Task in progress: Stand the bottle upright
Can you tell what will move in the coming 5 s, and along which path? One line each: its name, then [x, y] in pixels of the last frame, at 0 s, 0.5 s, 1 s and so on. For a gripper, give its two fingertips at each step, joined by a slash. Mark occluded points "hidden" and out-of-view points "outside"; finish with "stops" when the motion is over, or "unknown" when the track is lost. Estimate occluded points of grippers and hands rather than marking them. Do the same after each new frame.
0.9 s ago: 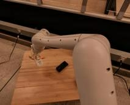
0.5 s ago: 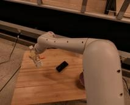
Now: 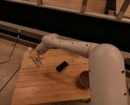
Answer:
robot's right gripper: [35, 57]/[35, 56] [35, 58]/[35, 58] [35, 59]/[36, 58] [35, 58]/[35, 58] [35, 58]/[36, 58] [34, 58]/[34, 57] [33, 59]/[33, 58] [35, 59]/[35, 59] [36, 60]/[36, 59] [36, 61]/[36, 58] [36, 64]/[36, 55]

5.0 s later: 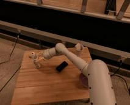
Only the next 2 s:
robot's right gripper: [36, 64]/[36, 55] [36, 65]/[36, 54] [36, 65]/[37, 54] [37, 63]/[38, 51] [39, 59]/[40, 47]

